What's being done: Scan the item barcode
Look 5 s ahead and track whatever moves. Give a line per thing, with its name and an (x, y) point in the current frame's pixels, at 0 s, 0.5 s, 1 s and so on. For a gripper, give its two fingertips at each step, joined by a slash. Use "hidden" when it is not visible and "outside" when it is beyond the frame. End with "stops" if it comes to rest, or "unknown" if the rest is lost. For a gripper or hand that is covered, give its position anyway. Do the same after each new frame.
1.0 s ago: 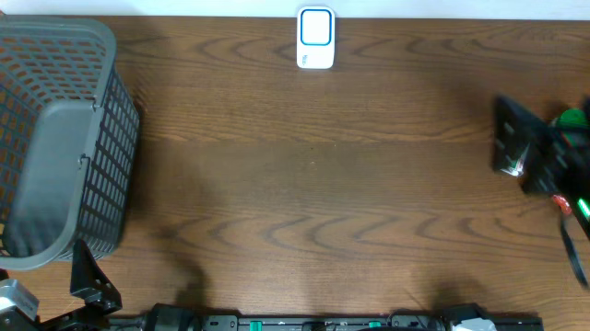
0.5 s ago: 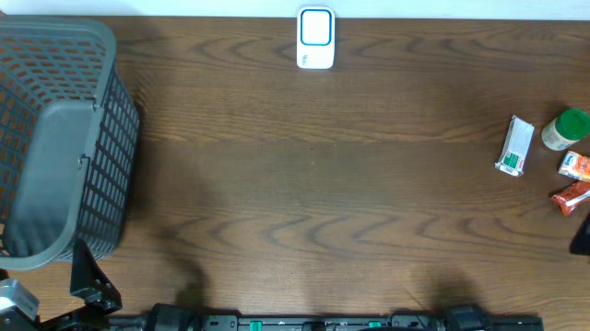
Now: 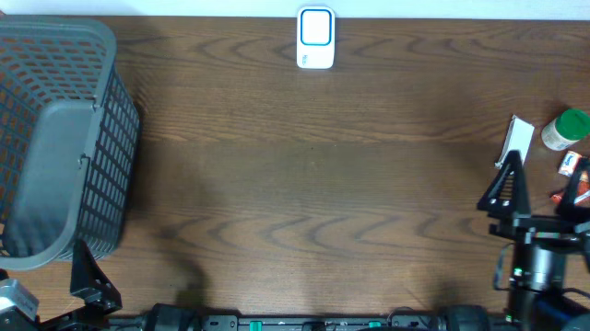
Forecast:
robot's left gripper: (4, 270)/(79, 241) (4, 270)/(79, 241) (4, 270)/(79, 241) (4, 270)/(79, 241) (4, 270)/(79, 241) (27, 271)/(97, 245) (101, 198)/(148, 178) (129, 199)/(170, 182) (132, 200)/(173, 184) stops
robot's right gripper: (518, 150)/(582, 156) (492, 170)/(534, 185) (471, 180)/(510, 201) stops

